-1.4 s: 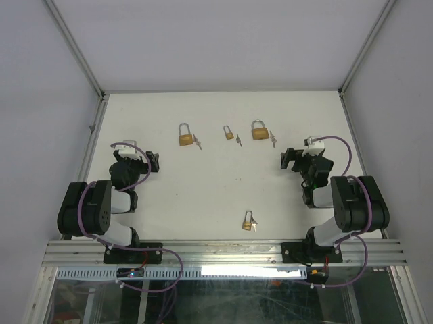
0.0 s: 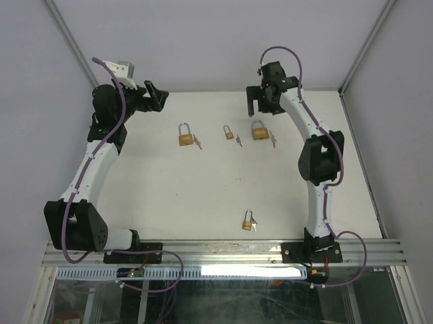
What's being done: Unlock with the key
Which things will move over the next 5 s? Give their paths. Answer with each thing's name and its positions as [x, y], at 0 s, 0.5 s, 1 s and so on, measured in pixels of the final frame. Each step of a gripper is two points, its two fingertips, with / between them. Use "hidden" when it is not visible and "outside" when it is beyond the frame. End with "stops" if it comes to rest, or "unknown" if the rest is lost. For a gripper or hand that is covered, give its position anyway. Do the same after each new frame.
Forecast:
large brass padlock: [260, 131] [260, 131] [260, 131] [257, 132] [249, 133] [232, 138] [221, 155] [217, 159] [215, 161] [201, 166] [166, 175]
robot's left gripper: [146, 89]/[168, 92] [162, 101]/[182, 107] [162, 102]/[182, 108] [165, 104]/[184, 111] [189, 114]/[205, 121] [196, 107]/[201, 136] [215, 132]/[205, 152] [215, 144]/[207, 155] [211, 150]/[211, 152] [193, 164]/[192, 165] [156, 172]/[156, 173]
robot's right gripper: [252, 115]/[274, 113] [251, 135]/[271, 132] [254, 135]/[267, 133] [253, 137]/[266, 135] [247, 140]/[260, 135] [226, 142]/[236, 135] [219, 163]/[226, 157] [217, 165]/[224, 158] [215, 165]/[221, 158] [219, 164]/[231, 153] [229, 156]/[244, 144]

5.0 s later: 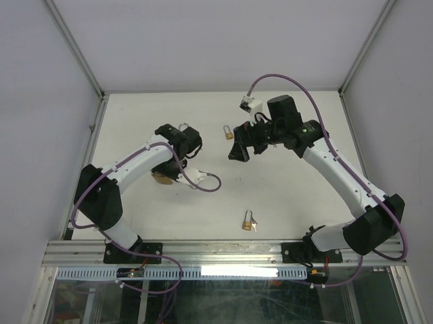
pair of silver keys on a ring: [273, 139] hidden hidden hidden hidden [273, 139] [271, 137] [253, 126] [238, 126] [230, 127] [230, 129]
robot's left gripper: [155, 171]/[154, 172] [153, 175]/[152, 176] [154, 169]/[152, 183] [169, 149]/[166, 171] [191, 124]/[199, 144] [198, 128]/[208, 147] [199, 126]/[209, 145] [206, 125]/[213, 148] [226, 125]/[228, 140] [230, 130]/[231, 133] [229, 132]/[230, 133]
robot's right gripper: [229, 156]/[244, 144] [231, 157]/[246, 145] [231, 156]/[247, 145] [246, 142]/[266, 136] [276, 134]/[289, 134] [274, 136]/[280, 136] [274, 138]/[274, 137] [250, 120]/[250, 120] [229, 122]/[229, 122] stops

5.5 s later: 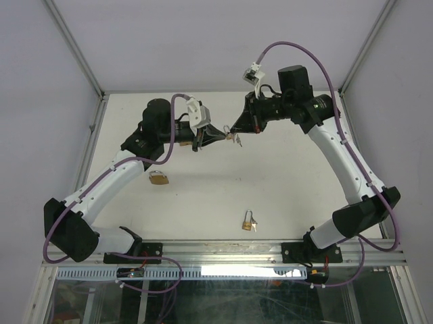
pair of silver keys on a ring: [231, 137] [229, 140] [224, 144] [222, 143] [217, 147] [216, 145] [215, 144] [227, 145] [231, 147] stops
robot's left gripper: [225, 135]/[225, 136] [223, 139]/[223, 140] [222, 141]/[222, 141] [220, 137]/[220, 138] [212, 144]/[213, 145] [212, 145]/[212, 146] [209, 136]/[213, 157] [179, 156]/[179, 178] [166, 167]/[166, 189] [162, 173]/[161, 189] [162, 180]/[161, 183]
robot's right gripper: [231, 130]/[231, 130] [230, 135]/[230, 135] [227, 143]/[230, 140] [230, 145]/[236, 134] [217, 150]/[219, 135] [213, 145]/[214, 140] [215, 141]/[215, 140] [229, 140]/[229, 139] [231, 143]/[232, 143] stops

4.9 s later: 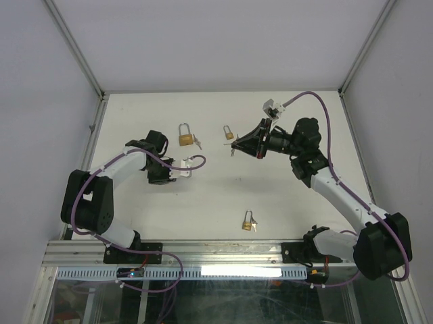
large brass padlock: hidden [170, 165] [199, 111] [207, 92] [217, 97] [221, 99] [221, 98] [222, 95] [224, 94] [226, 94] [225, 101]
pair of silver keys on a ring: [231, 148] [234, 145] [249, 115] [242, 115] [245, 112] [250, 110] [249, 109] [248, 106] [246, 103] [244, 101] [244, 107]
robot's left gripper: [162, 179]/[162, 184] [172, 167]/[172, 170] [206, 108]/[206, 111] [217, 89]/[215, 94] [226, 95]/[224, 100] [230, 96]/[228, 101] [231, 96]/[229, 100] [232, 93]/[230, 97] [235, 92]/[233, 97] stops
robot's right gripper: [232, 143]/[232, 143] [234, 141]/[234, 140] [249, 110]/[250, 109] [241, 109]/[241, 108] [247, 107]/[247, 106] [250, 104]/[251, 103] [249, 103]/[250, 102] [249, 100]/[249, 99] [245, 99]/[246, 98] [241, 96]/[242, 95] [241, 96]/[242, 95]

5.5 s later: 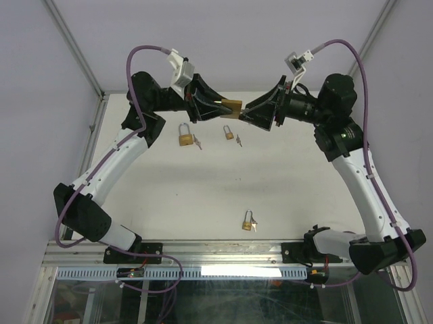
large brass padlock: [225, 108] [225, 110] [225, 112] [225, 112] [226, 112] [230, 104] [234, 97] [234, 101] [235, 105] [237, 108] [236, 114]
pair of silver keys on a ring: [245, 114] hidden [248, 123] [247, 124] [245, 124] [248, 118] [252, 112] [253, 114] [254, 116] [257, 118] [255, 126]
robot's left gripper: [233, 105]/[232, 109] [233, 110]/[233, 114] [234, 110]/[233, 113] [234, 110]/[234, 114] [234, 109]/[234, 113] [226, 98]/[227, 123] [220, 89]/[221, 102] [219, 95]/[220, 98] [222, 102]/[223, 104] [224, 105]/[225, 107] [230, 107]/[230, 109]
robot's right gripper: [239, 115]/[246, 106] [241, 123]/[247, 105] [230, 120]/[232, 110] [230, 123]/[231, 114] [230, 121]/[231, 117] [233, 111]/[234, 108] [236, 106]/[236, 103] [236, 112]/[237, 109] [237, 113]/[237, 109] [240, 114]/[240, 110] [240, 117]/[242, 107]

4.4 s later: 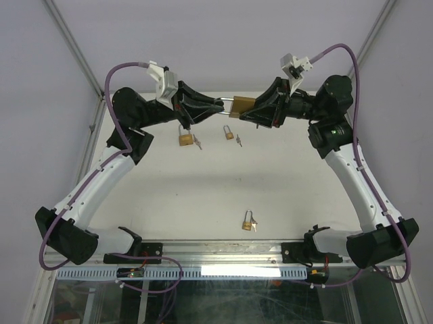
large brass padlock: [237, 107] [237, 113] [225, 120] [226, 114] [227, 112] [236, 93] [240, 90] [241, 88] [241, 86] [240, 76] [239, 62]
pair of silver keys on a ring: [257, 117] [257, 125] [238, 135] [233, 133] [228, 130] [247, 117] [254, 112] [252, 111] [249, 112] [254, 103] [253, 90]
robot's left gripper: [224, 104]/[224, 106] [229, 107]/[229, 108] [230, 107]/[230, 109] [229, 99]/[229, 101] [231, 97]/[231, 99] [227, 83]/[230, 109] [234, 82]/[235, 100] [249, 89]/[249, 96] [247, 84]/[246, 91] [246, 82]/[246, 86] [248, 49]/[247, 55]
robot's right gripper: [239, 114]/[239, 110] [240, 117]/[242, 108] [242, 122]/[246, 106] [234, 128]/[237, 109] [231, 120]/[232, 115] [241, 103]/[241, 101] [246, 97]/[246, 94] [246, 96]/[246, 93] [246, 95]/[246, 92] [246, 93]/[246, 88] [253, 86]/[258, 63]

